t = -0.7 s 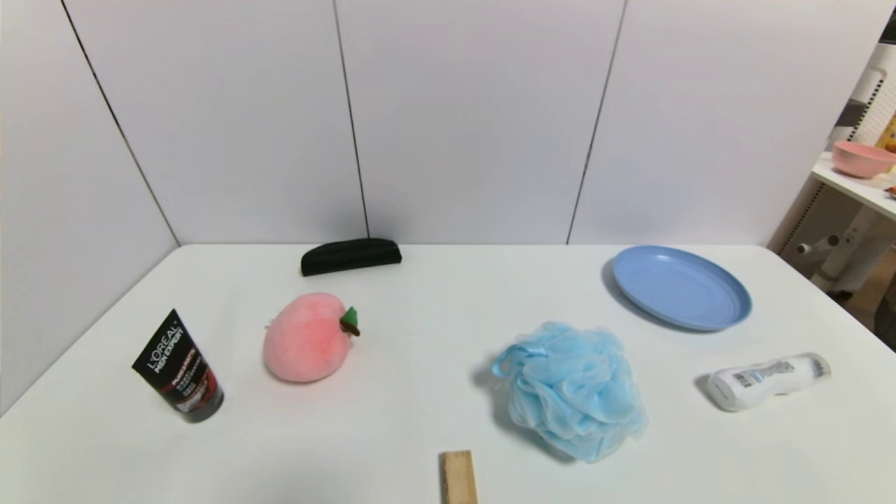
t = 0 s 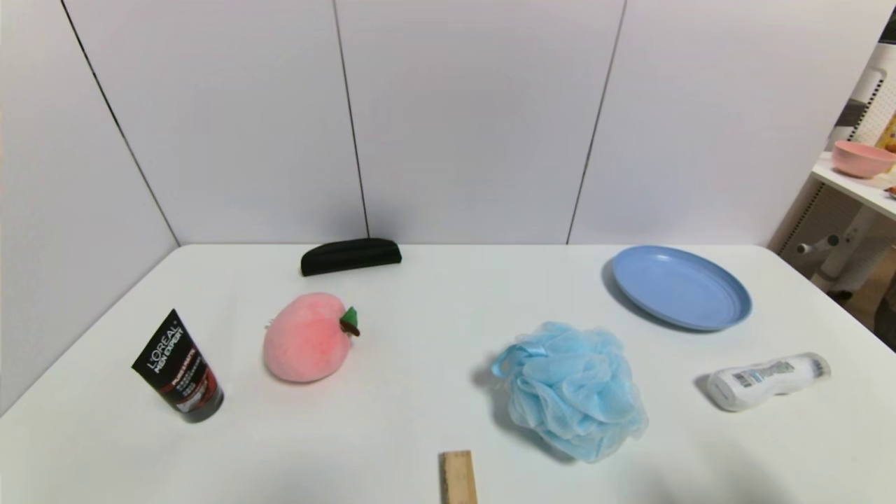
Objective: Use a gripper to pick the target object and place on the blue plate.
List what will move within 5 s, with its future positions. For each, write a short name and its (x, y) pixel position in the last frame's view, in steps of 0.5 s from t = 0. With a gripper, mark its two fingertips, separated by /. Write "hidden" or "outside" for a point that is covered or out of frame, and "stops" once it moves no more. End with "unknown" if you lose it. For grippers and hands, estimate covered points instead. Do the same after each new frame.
light blue bath pouf: (571, 389) (571, 389) (571, 389) (569, 388) (569, 388) (570, 388) (615, 308) (666, 239) (680, 237) (678, 260) (673, 258)
robot's right gripper: outside (696, 353)/(746, 285) (575, 381)/(616, 317) (544, 397)/(585, 338) (539, 399)/(567, 358) (555, 381)/(568, 362) (601, 283)/(605, 280) (676, 196)/(681, 194) (689, 214)/(694, 213) (665, 236)/(704, 228) (711, 232)/(777, 218)

